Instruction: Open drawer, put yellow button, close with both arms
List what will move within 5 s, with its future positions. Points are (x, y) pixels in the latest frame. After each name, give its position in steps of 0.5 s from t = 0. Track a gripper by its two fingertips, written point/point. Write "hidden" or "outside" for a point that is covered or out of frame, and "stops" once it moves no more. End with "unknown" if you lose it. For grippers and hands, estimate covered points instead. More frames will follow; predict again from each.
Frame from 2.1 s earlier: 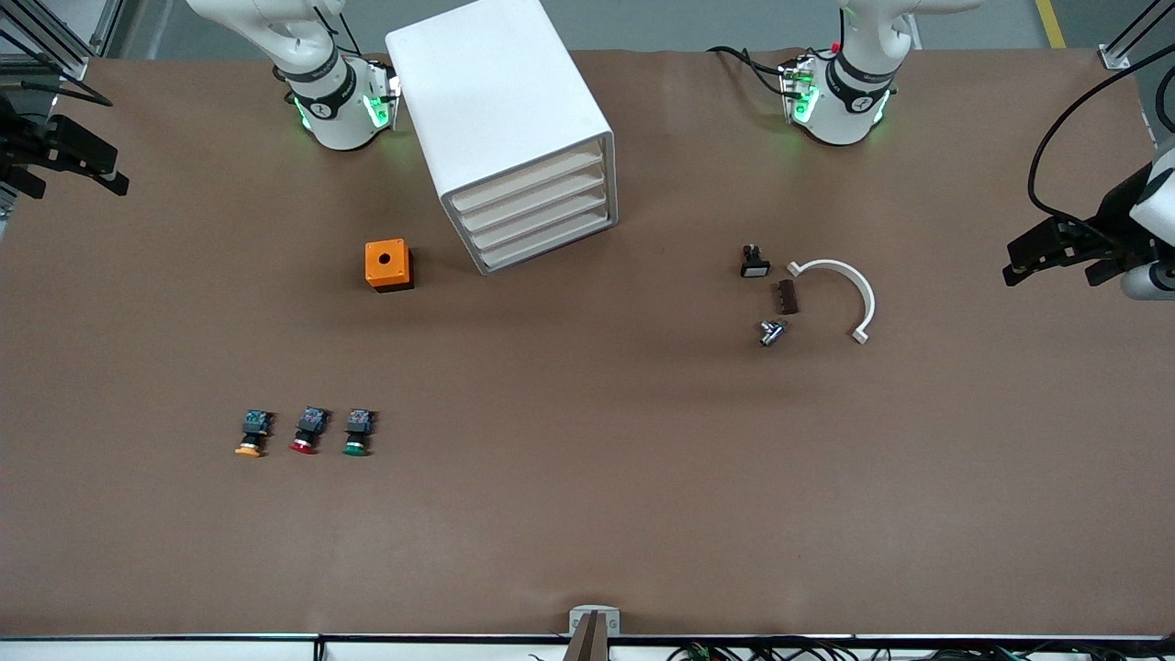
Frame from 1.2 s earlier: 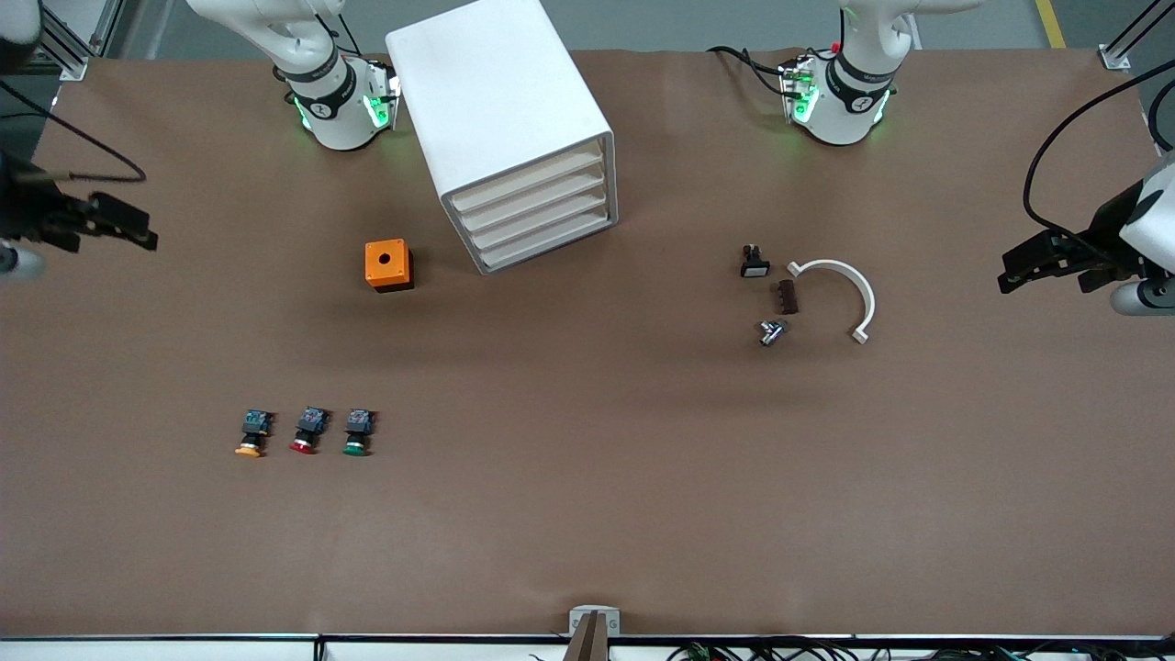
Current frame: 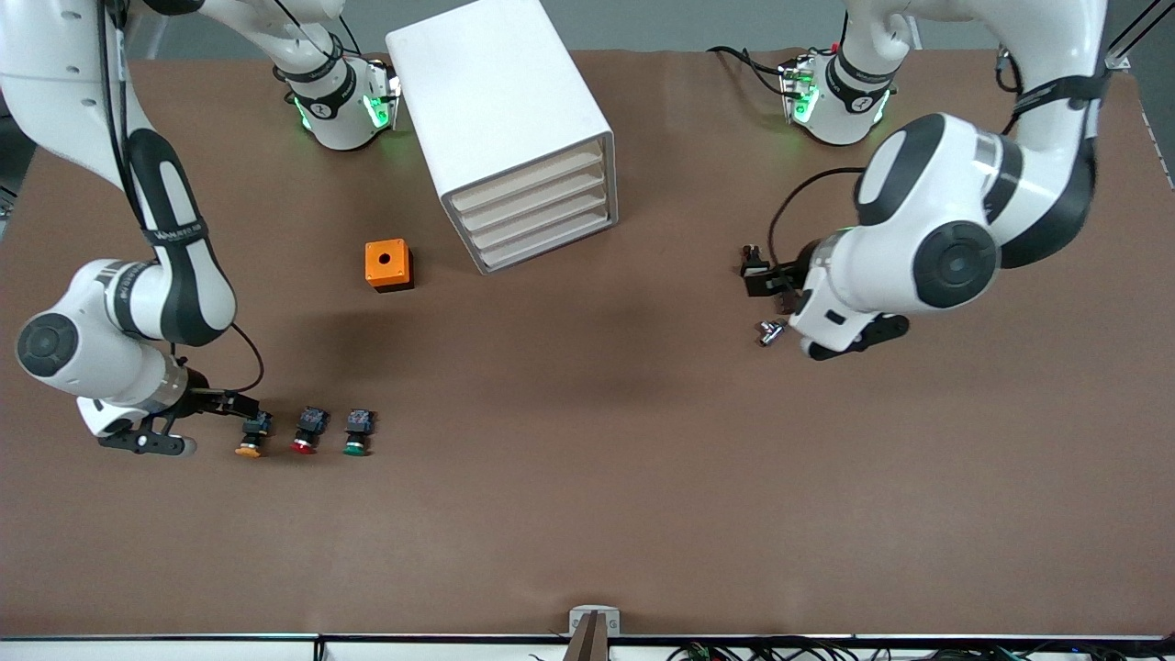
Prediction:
yellow push button: (253, 433) (253, 433) (253, 433) (249, 432) (244, 430) (233, 380) (286, 319) (358, 284) (419, 268) (484, 244) (539, 241)
white cabinet drawer: (501, 112) (501, 112) (501, 112) (501, 112) (501, 112) (501, 112) (501, 112) (503, 116) (513, 140) (532, 182) (539, 198)
robot's left gripper: (752, 280)/(809, 261) (648, 261)/(685, 215) (598, 252)/(611, 199) (589, 239)/(589, 196) (572, 211)/(571, 184) (560, 183)/(558, 159) (552, 158)/(552, 146) (553, 155)/(553, 150) (566, 179)/(566, 175) (587, 214)/(587, 210) (601, 232)/(601, 226)
robot's right gripper: (202, 408)/(252, 415) (227, 414)/(273, 422) (229, 419)/(273, 426) (240, 419)/(273, 424) (239, 414)/(260, 417) (229, 361)/(252, 370) (292, 282)/(313, 296) (371, 263)/(390, 280) (426, 251)/(442, 269) (497, 226)/(510, 246) (548, 228)/(559, 248)

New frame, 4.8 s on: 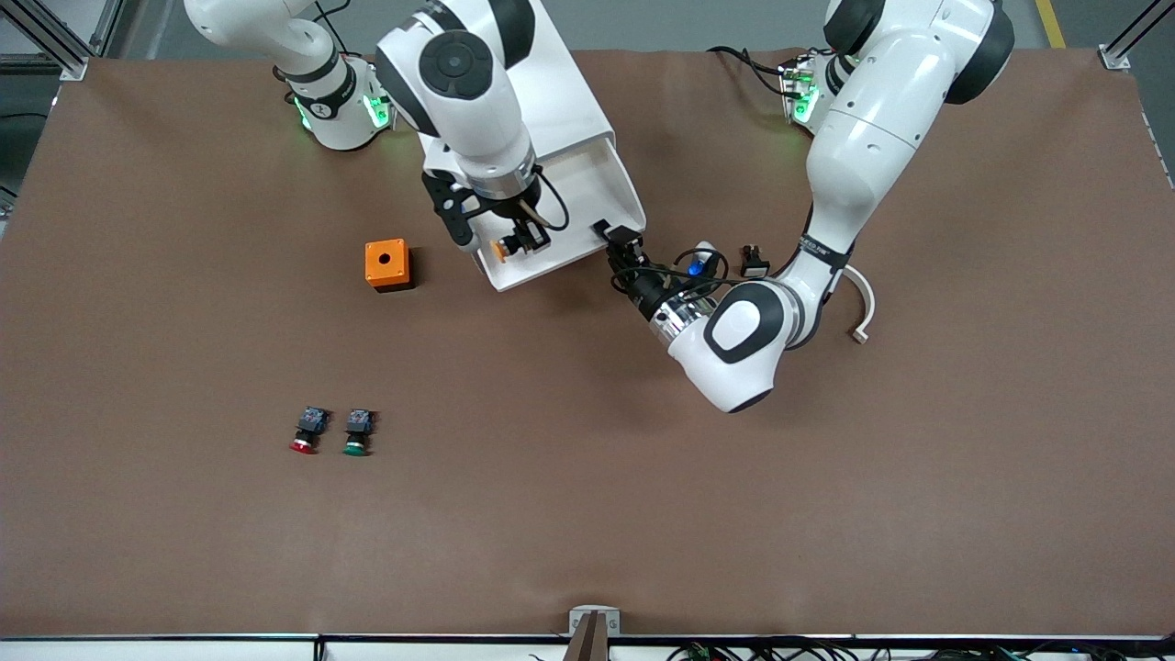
yellow push button: (520, 241) (566, 241) (578, 233) (578, 232) (578, 231) (578, 231) (578, 231) hidden hidden hidden hidden
white cabinet drawer: (538, 196) (540, 200) (540, 200) (540, 200) (540, 200) (540, 200) (540, 200) (534, 186) (523, 162) (512, 137) (505, 120)
robot's left gripper: (597, 227)/(597, 222) (604, 246)/(606, 225) (602, 268)/(622, 226) (611, 280)/(647, 239) (613, 311)/(653, 274) (579, 326)/(624, 296) (564, 298)/(613, 274) (553, 270)/(601, 249) (536, 244)/(584, 222) (525, 222)/(570, 198) (519, 208)/(562, 182)
robot's right gripper: (526, 227)/(538, 247) (572, 225)/(582, 245) (586, 202)/(607, 239) (481, 227)/(520, 272) (292, 297)/(351, 319) (146, 305)/(211, 312) (92, 293)/(165, 299) (77, 280)/(153, 284) (55, 217)/(134, 222) (51, 187)/(128, 193) (27, 186)/(105, 192)

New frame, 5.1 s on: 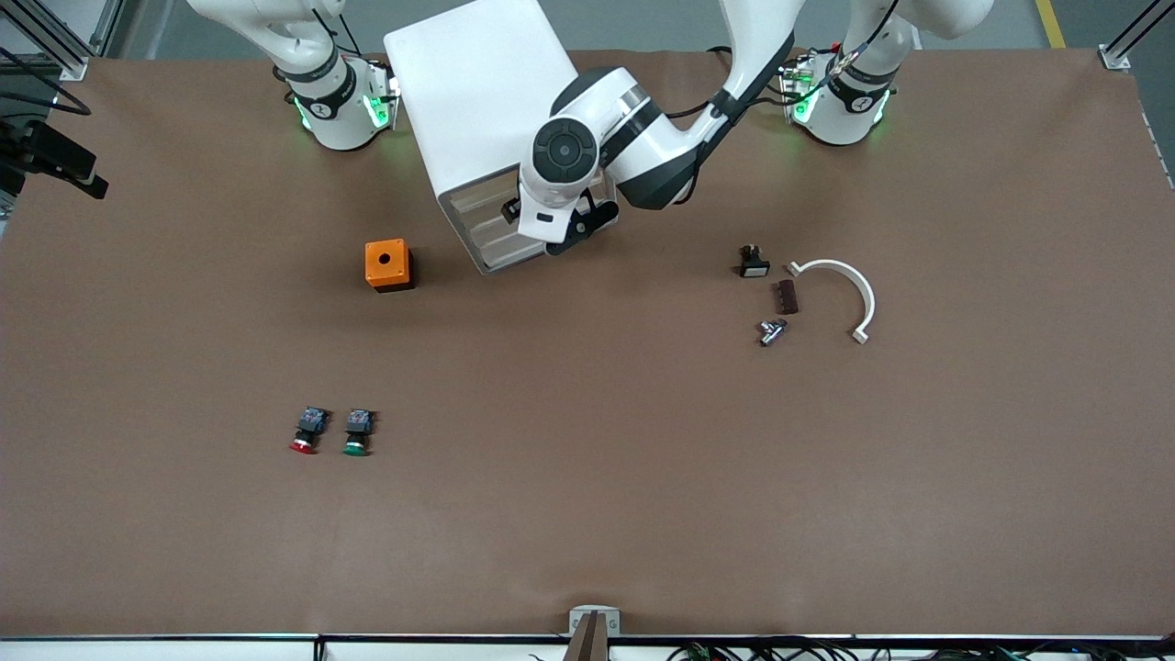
robot's left gripper: (520, 209)/(562, 182) (521, 214)/(562, 185) (552, 270)/(594, 233) (646, 266)/(696, 231) (769, 257)/(832, 237) (886, 266)/(951, 257) (931, 261)/(998, 255) (942, 255)/(1008, 249) (957, 247)/(1024, 241) (970, 258)/(1041, 250) (974, 255)/(1046, 248)

